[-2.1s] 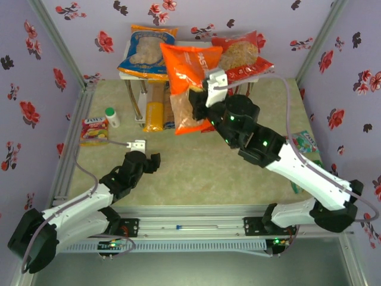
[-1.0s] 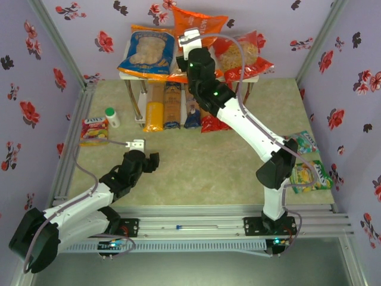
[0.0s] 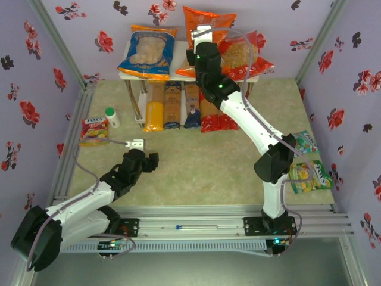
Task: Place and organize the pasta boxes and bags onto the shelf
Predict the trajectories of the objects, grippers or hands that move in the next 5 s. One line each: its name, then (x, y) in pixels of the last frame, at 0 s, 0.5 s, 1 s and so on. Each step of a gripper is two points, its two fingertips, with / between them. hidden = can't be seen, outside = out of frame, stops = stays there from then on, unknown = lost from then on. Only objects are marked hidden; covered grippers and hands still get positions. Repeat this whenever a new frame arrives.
orange pasta bag: (205, 44) (202, 46) (199, 48) (197, 49) (196, 48) (195, 49) stops
robot's right gripper: (201, 40)/(203, 39) (198, 41)/(200, 41) (195, 39)/(205, 39) (205, 34)/(219, 35) (218, 35)/(219, 35) (206, 52)/(206, 52) (196, 54)/(197, 54) (198, 43)/(199, 43) (190, 24)/(190, 24) (186, 37)/(192, 37) (183, 31)/(195, 29)

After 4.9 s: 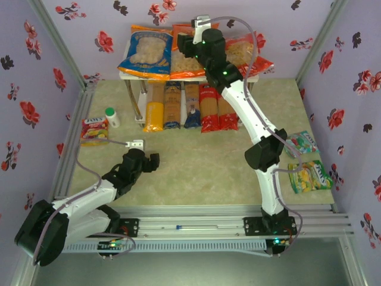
robot's left gripper: (137, 154)/(155, 154) (132, 153)/(151, 152) (113, 150)/(135, 145) (101, 144)/(122, 136) (97, 143)/(118, 138) (104, 136)/(125, 134) stops
robot's right gripper: (182, 35)/(193, 33) (239, 44)/(255, 45) (274, 130)/(294, 135) (262, 141)/(283, 150) (262, 136)/(282, 145) (271, 136)/(291, 147) (264, 129)/(284, 136) stops

